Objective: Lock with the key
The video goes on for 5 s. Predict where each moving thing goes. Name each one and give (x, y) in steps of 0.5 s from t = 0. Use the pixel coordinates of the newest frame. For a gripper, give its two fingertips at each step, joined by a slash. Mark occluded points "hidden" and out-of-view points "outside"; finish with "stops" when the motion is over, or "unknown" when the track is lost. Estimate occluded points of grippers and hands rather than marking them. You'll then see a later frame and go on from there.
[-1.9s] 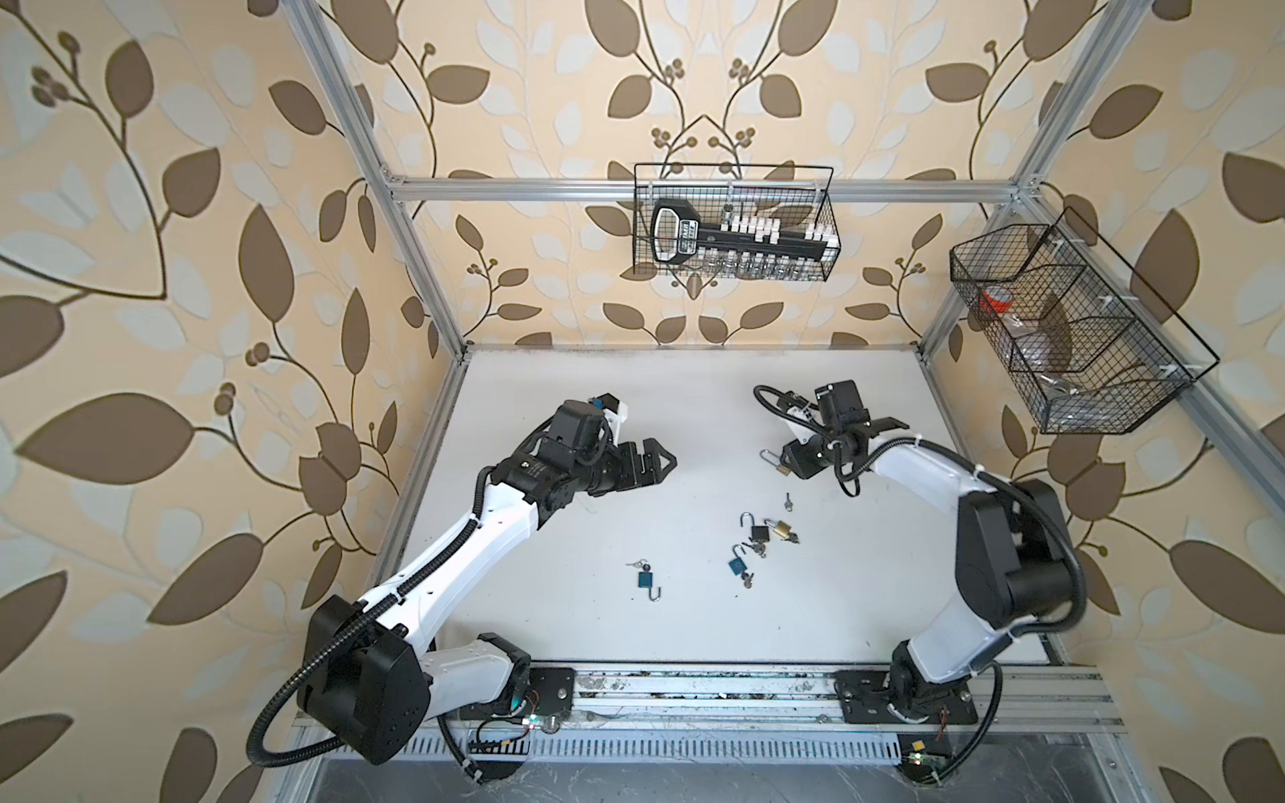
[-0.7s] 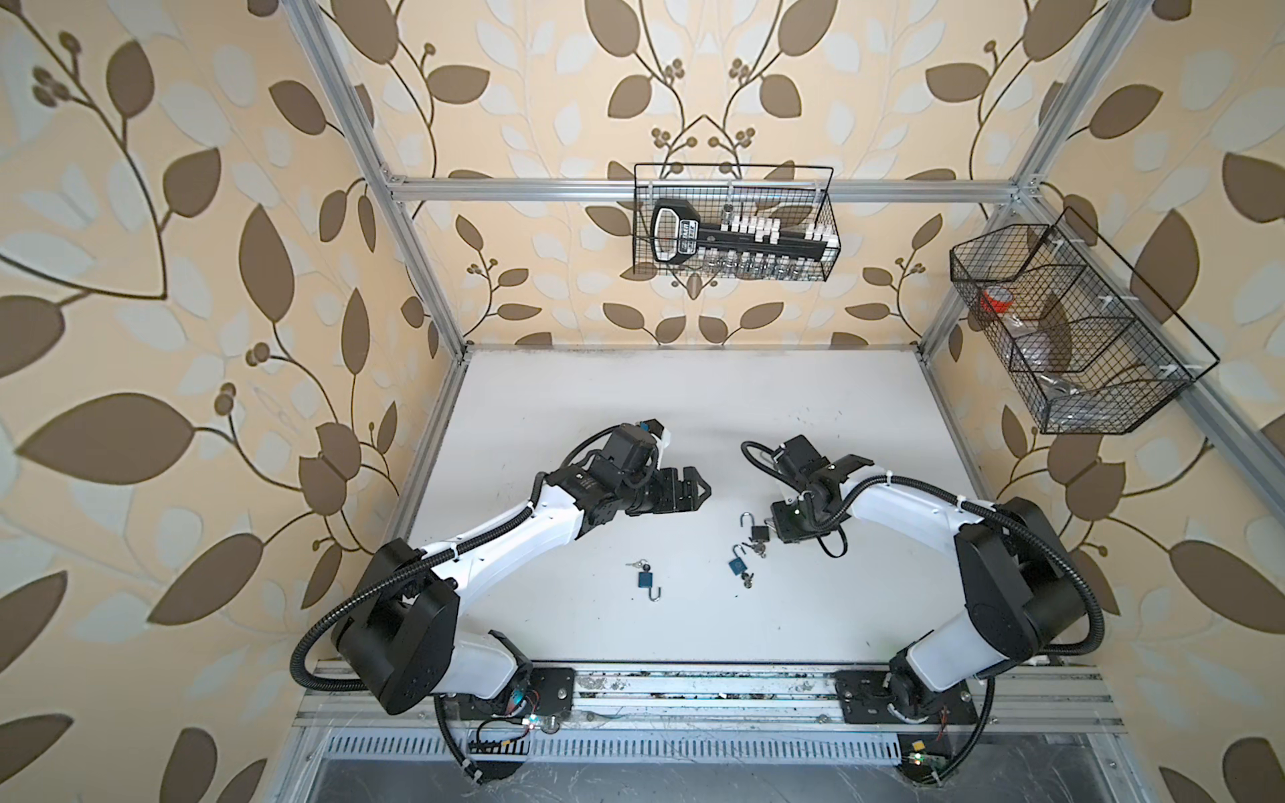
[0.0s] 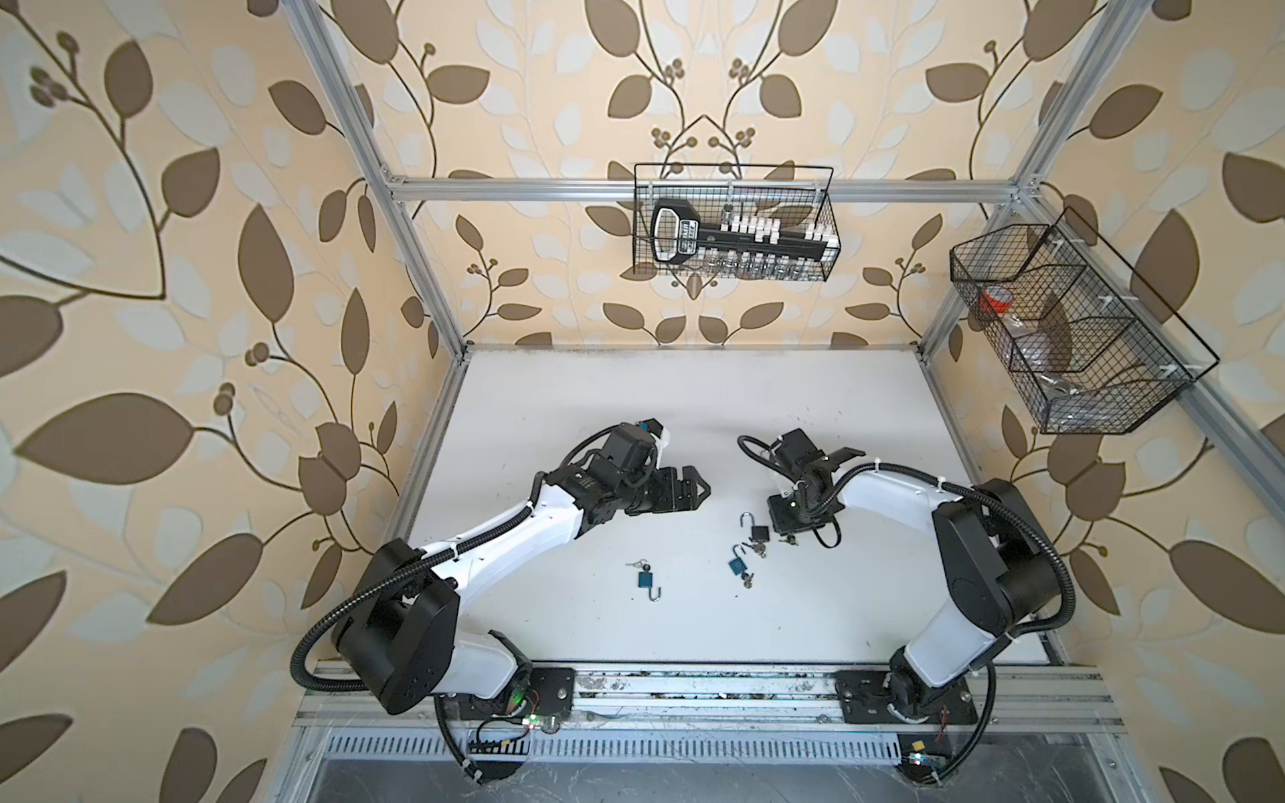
small brass padlock: (779, 528) (779, 528) hidden (735, 464) (729, 468) (726, 469) (723, 465) (722, 462) (718, 460) (706, 447) (692, 412)
silver keys of brass padlock: (791, 538) (791, 538) (785, 536) (749, 495) (732, 491) (727, 491) (727, 487) (729, 484) (725, 482) (715, 467) (704, 434)
left gripper: (711, 486)/(709, 494) (711, 486)/(709, 494) (699, 475)/(698, 483) (705, 436)/(705, 444) (724, 440)/(723, 451) (731, 456)/(728, 465) (721, 455)/(721, 461) (722, 448)/(720, 454) (718, 448)/(718, 454) (706, 429)/(706, 435) (690, 398)/(688, 402)
right gripper: (771, 526)/(777, 532) (771, 526)/(777, 532) (775, 517)/(781, 523) (741, 480)/(745, 478) (721, 474)/(728, 467) (719, 475)/(725, 467) (719, 469)/(725, 463) (719, 466)/(725, 459) (717, 466)/(726, 455) (719, 455)/(737, 437) (733, 452)/(762, 419)

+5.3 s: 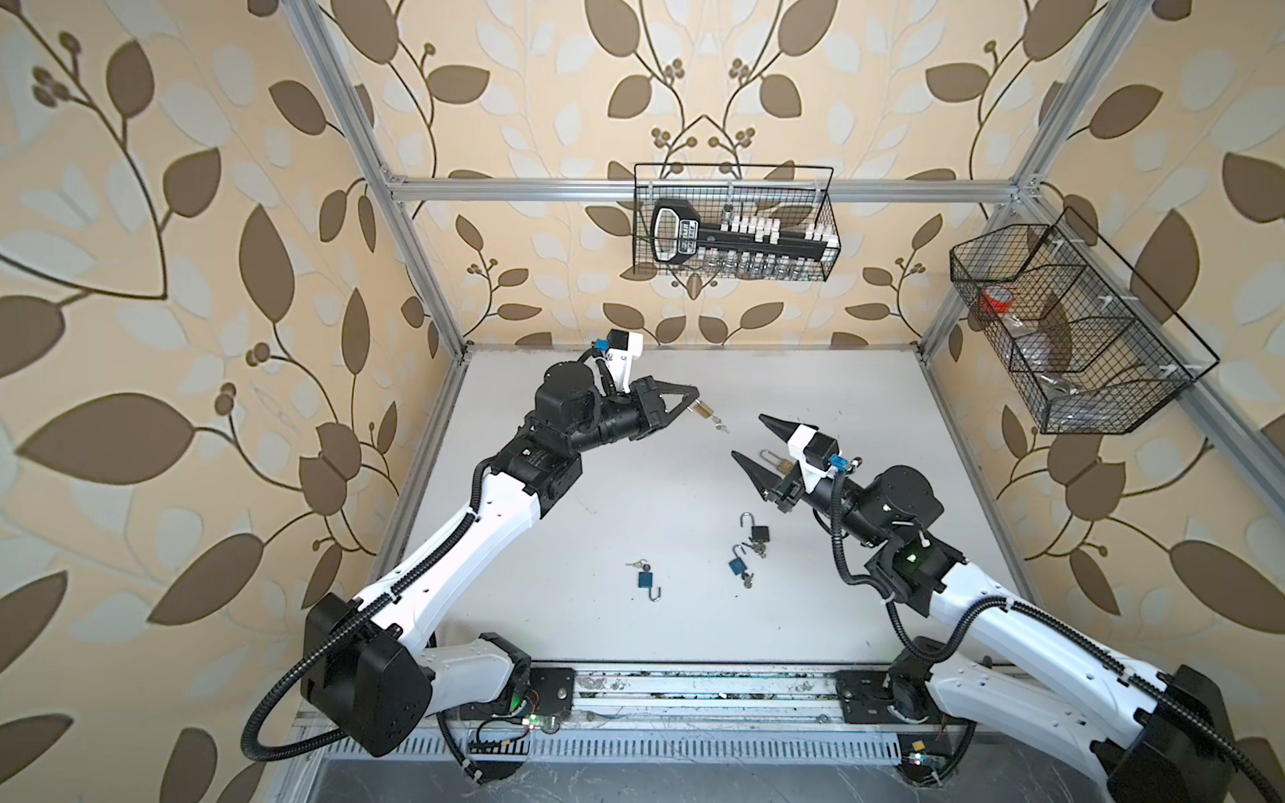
small brass padlock: (701, 406) (707, 401) (711, 404) (711, 402) (710, 401) (711, 401) (714, 405) (722, 403) (727, 401) (729, 401) (751, 387)
silver keys of brass padlock: (719, 424) (719, 424) (723, 424) hidden hidden hidden hidden (747, 430) (749, 430) (751, 430) (775, 418)
left gripper: (699, 389)/(697, 395) (703, 385)/(703, 391) (707, 385)/(707, 391) (708, 385)/(707, 391) (708, 385)/(707, 391) (709, 384)/(709, 391) (712, 388)/(712, 394) stops
right gripper: (731, 452)/(759, 416) (715, 434)/(737, 406) (713, 420)/(725, 401) (710, 416)/(720, 403) (708, 413)/(716, 404) (708, 414)/(717, 405) (710, 418)/(720, 408) (721, 416)/(731, 406) (731, 412)/(737, 404) (731, 414)/(739, 404) (757, 399)/(765, 389)

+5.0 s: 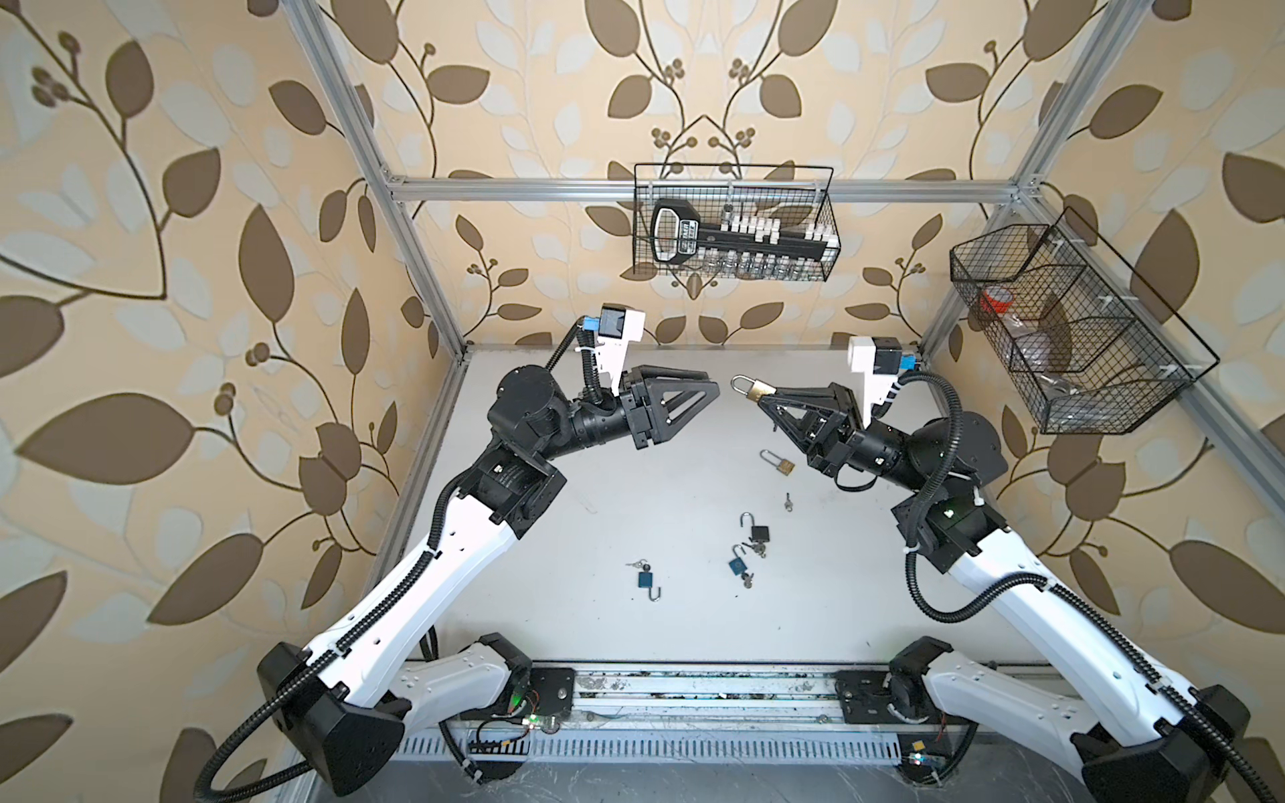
small brass padlock: (751, 387) (741, 395) (737, 397) (735, 395) (737, 385) (743, 377) (741, 376) (740, 366) (730, 401) (726, 400) (715, 399)
silver keys of brass padlock: (775, 418) (766, 423) (763, 426) (761, 423) (761, 415) (765, 408) (763, 404) (765, 394) (758, 421) (747, 408) (735, 408)
right gripper: (757, 399)/(765, 389) (747, 407)/(755, 395) (742, 410)/(750, 397) (739, 407)/(747, 395) (740, 399)/(750, 386) (745, 389)/(755, 379) (743, 384)/(752, 374) (742, 374)/(751, 364) (738, 408)/(746, 395) (755, 408)/(769, 387) (741, 422)/(761, 397)

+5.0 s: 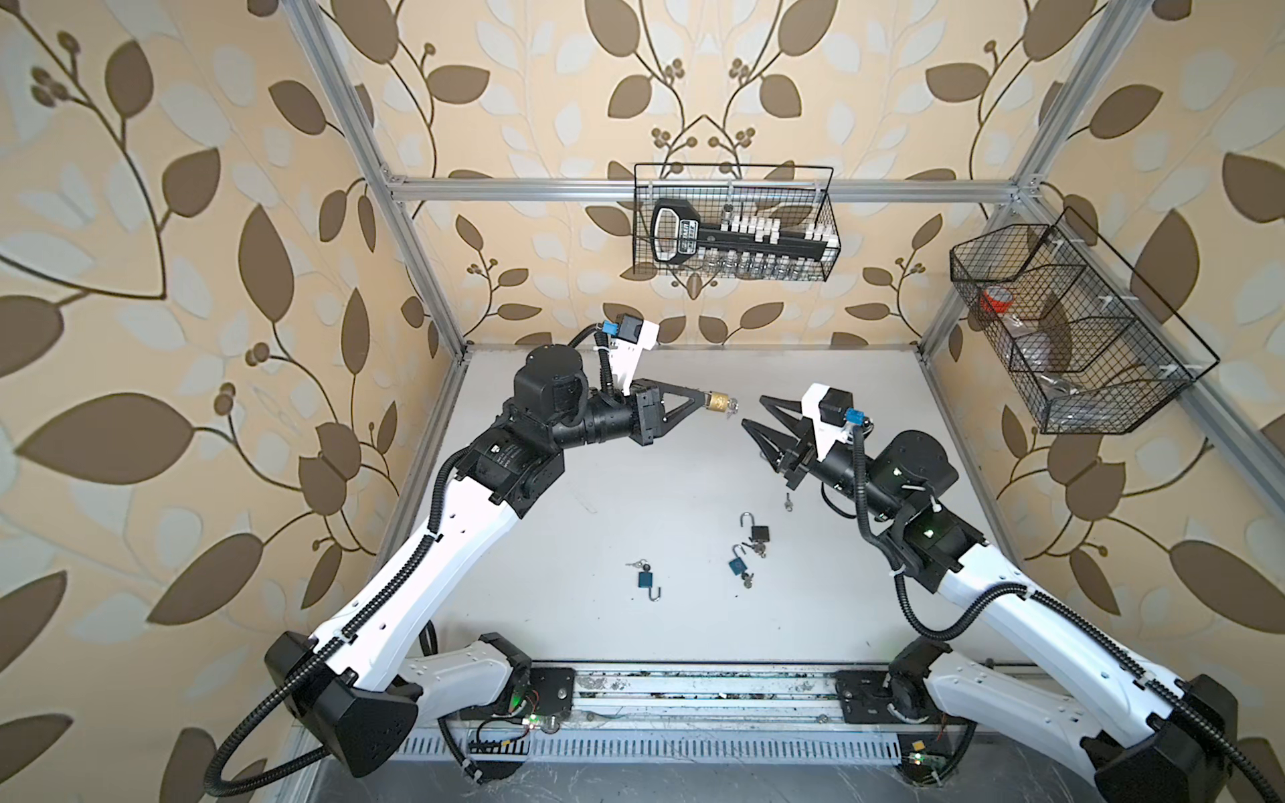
small brass padlock: (715, 399) (715, 401) (715, 401) (718, 403) (721, 410) (711, 410) (705, 412) (701, 440) (691, 446) stops
silver keys of brass padlock: (735, 408) (733, 410) (735, 408) (736, 409) (745, 415) (757, 416) (779, 428) (783, 486) (759, 494) stops
left gripper: (705, 393)/(705, 401) (705, 395)/(705, 401) (705, 395)/(705, 401) (708, 397)/(708, 404) (713, 405)/(713, 411) (704, 404)/(703, 410) (699, 406)/(697, 412) (697, 434)/(695, 440) (687, 440)/(685, 446) stops
right gripper: (741, 422)/(761, 397) (721, 418)/(737, 399) (729, 412)/(735, 404) (730, 414)/(736, 408) (739, 421)/(744, 415) (753, 420)/(759, 416) (775, 432)/(779, 426) (781, 486)/(783, 480) (757, 496)/(759, 490) stops

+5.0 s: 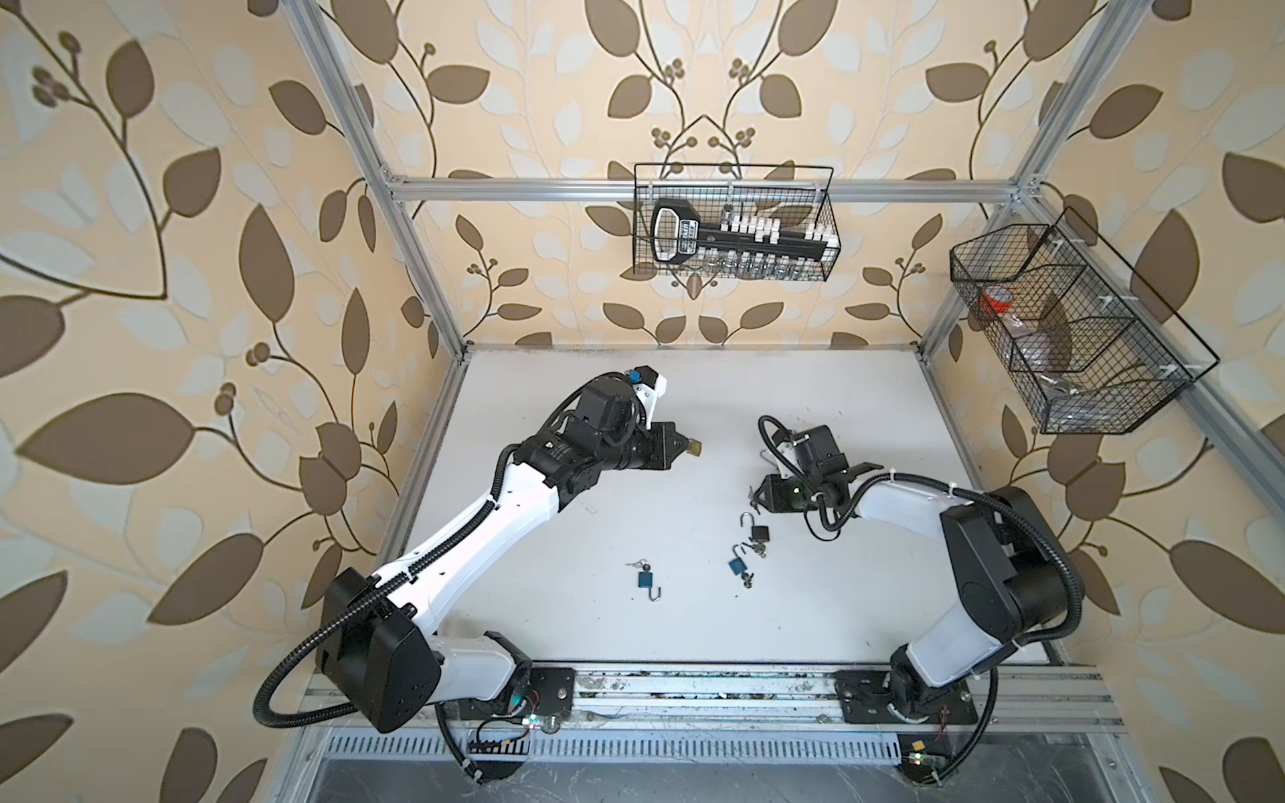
small brass padlock: (691, 446) (697, 442) (735, 460) (735, 472) (735, 472) (733, 468) (734, 469) (751, 446) hidden (747, 460) (747, 460)
left gripper: (687, 440)/(685, 446) (693, 436)/(691, 442) (731, 452)/(729, 458) (731, 464)/(729, 470) (731, 464)/(729, 470) (731, 460)/(729, 466) (739, 457)/(732, 466) (717, 441)/(714, 450) (695, 454)/(695, 462) (680, 457)/(679, 465) (673, 459)/(673, 467)
right gripper: (753, 504)/(759, 488) (751, 450)/(777, 436) (723, 484)/(745, 456) (727, 488)/(745, 466) (729, 480)/(741, 468) (729, 476)/(739, 464) (729, 476)/(739, 465) (747, 452)/(753, 443) (747, 474)/(753, 468) (742, 467)/(749, 459) (743, 466)/(751, 456)

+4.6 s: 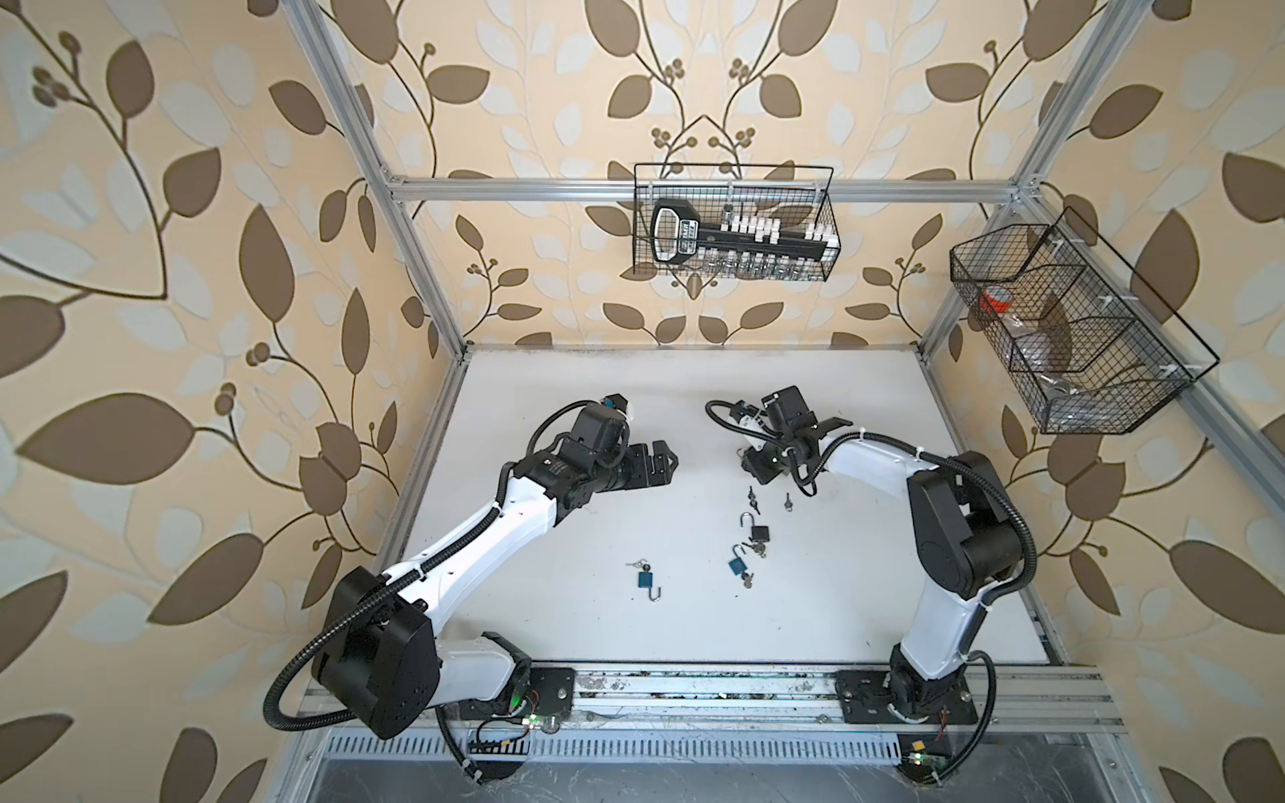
black padlock with keys: (757, 532) (757, 532) (757, 532) (757, 532) (757, 532) (757, 532) (757, 526) (758, 516) (759, 505) (751, 497) (740, 490)
left gripper: (679, 458)/(677, 466) (673, 460)/(673, 468) (663, 460)/(661, 468) (667, 465)/(666, 473) (693, 483)/(693, 491) (703, 483)/(701, 491) (691, 465)/(687, 473) (687, 451)/(683, 459) (684, 437)/(680, 445) (695, 444)/(691, 452) (712, 459)/(708, 466)
right gripper: (741, 466)/(749, 458) (743, 466)/(751, 456) (741, 466)/(753, 452) (756, 460)/(767, 445) (758, 498)/(766, 481) (751, 536)/(759, 520) (751, 532)/(760, 518) (754, 519)/(761, 507) (758, 507)/(763, 497) (750, 499)/(754, 489) (738, 493)/(742, 483)

